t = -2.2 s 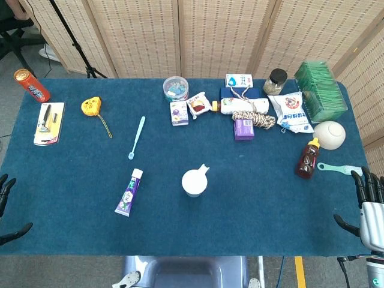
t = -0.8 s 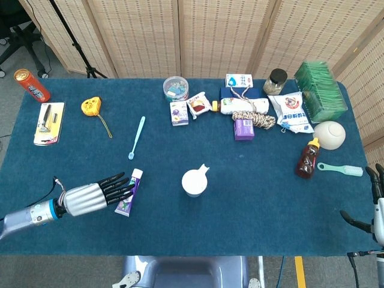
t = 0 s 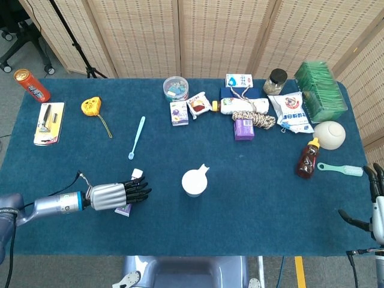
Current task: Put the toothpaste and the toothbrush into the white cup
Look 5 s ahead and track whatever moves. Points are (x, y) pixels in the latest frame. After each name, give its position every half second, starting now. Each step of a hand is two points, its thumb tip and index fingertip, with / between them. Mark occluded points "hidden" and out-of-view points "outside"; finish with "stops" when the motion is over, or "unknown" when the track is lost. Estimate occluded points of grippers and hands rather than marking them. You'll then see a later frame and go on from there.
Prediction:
purple toothpaste tube: (129, 193) (131, 194) (131, 189) (126, 173) (138, 159) (168, 164) (194, 173) (196, 177) (196, 179) (195, 181) (197, 182)
left robot hand: (135, 199)/(148, 196) (139, 204)/(149, 202) (134, 199)/(139, 198) (126, 182)/(132, 177) (138, 166)/(145, 153) (168, 172)/(174, 158) (194, 180)/(200, 168) (197, 184)/(201, 170) (196, 185)/(200, 168) (195, 187)/(200, 158) (183, 180)/(188, 145)
right robot hand: (339, 210)/(364, 166) (340, 210)/(366, 166) (339, 210)/(365, 166) (335, 211)/(358, 167) (332, 212)/(353, 168) stops

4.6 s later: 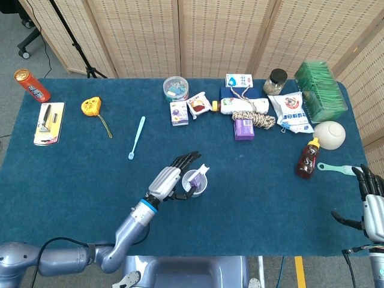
left robot hand: (195, 187)/(200, 155) (180, 178)/(185, 143) (134, 156)/(144, 127) (100, 149)/(114, 128) (106, 152)/(121, 133) (120, 156)/(135, 136) (129, 154)/(144, 135) (138, 154)/(152, 135) (155, 152)/(169, 133) (136, 145)/(145, 128) (130, 148)/(137, 128)
right robot hand: (331, 212)/(352, 167) (332, 211)/(353, 167) (330, 212)/(351, 167) (326, 213)/(345, 168) (324, 214)/(342, 169) (324, 215)/(341, 170) (325, 215)/(343, 170) (326, 215)/(344, 170) (329, 214)/(348, 169) (325, 216)/(343, 170) (320, 217)/(335, 172)

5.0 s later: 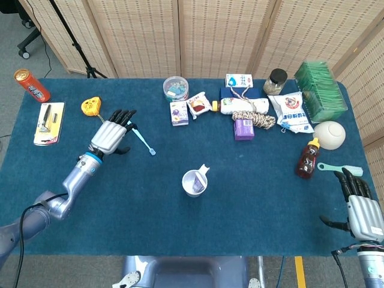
light blue toothbrush: (141, 137) (141, 137) (141, 137) (141, 137) (141, 137) (141, 137) (141, 138) (148, 137) (155, 137) (167, 159) (178, 176)
left robot hand: (130, 148)/(137, 128) (135, 146)/(142, 129) (140, 145)/(146, 131) (140, 145)/(146, 132) (140, 145)/(146, 135) (141, 143)/(145, 136) (142, 142)/(146, 137) (152, 141)/(154, 136) (159, 145)/(161, 139) (167, 166)/(171, 159) (176, 182)/(180, 175)
right robot hand: (320, 217)/(335, 172) (323, 214)/(340, 170) (326, 212)/(344, 168) (328, 211)/(346, 167) (327, 211)/(345, 167) (326, 211)/(343, 168) (325, 212)/(342, 168) (325, 214)/(341, 169) stops

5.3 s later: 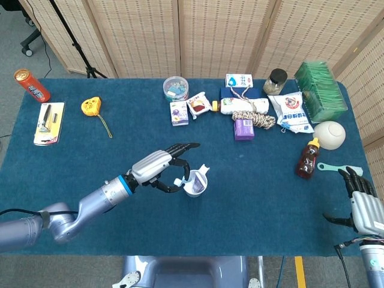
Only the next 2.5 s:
light blue toothbrush: (183, 181) (194, 184) (195, 187) (197, 189) stops
left robot hand: (182, 187)/(187, 180) (193, 186)/(196, 180) (195, 183)/(205, 172) (177, 175)/(189, 151) (114, 177)/(120, 141) (58, 193)/(54, 158)
right robot hand: (323, 214)/(338, 170) (323, 214)/(338, 170) (322, 214)/(337, 170) (321, 215)/(336, 171) (325, 212)/(342, 168) (331, 208)/(350, 164)

